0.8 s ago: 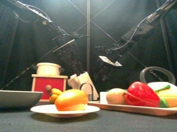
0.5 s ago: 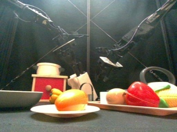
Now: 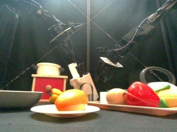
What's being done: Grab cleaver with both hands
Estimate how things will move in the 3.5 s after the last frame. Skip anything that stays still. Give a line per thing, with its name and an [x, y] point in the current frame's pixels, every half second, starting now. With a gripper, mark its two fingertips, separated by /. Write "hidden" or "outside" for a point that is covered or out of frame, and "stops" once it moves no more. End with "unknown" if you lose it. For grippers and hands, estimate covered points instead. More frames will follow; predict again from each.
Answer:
white toy cleaver with black handle: [75, 71] [67, 56] [68, 48] [69, 40] [69, 36] [70, 33] [71, 27] [72, 26]
left gripper: [75, 58]/[73, 59] [65, 43]/[64, 44] [62, 35]/[61, 36] [59, 27]/[58, 28] [57, 23]/[56, 24] [56, 21]/[55, 22] [56, 18]/[56, 19] [57, 18]/[56, 20]
right gripper: [96, 81]/[105, 82] [96, 81]/[105, 81] [97, 74]/[107, 78] [99, 67]/[109, 74] [98, 53]/[111, 63] [92, 32]/[104, 47] [83, 17]/[89, 36] [82, 28]/[87, 31]

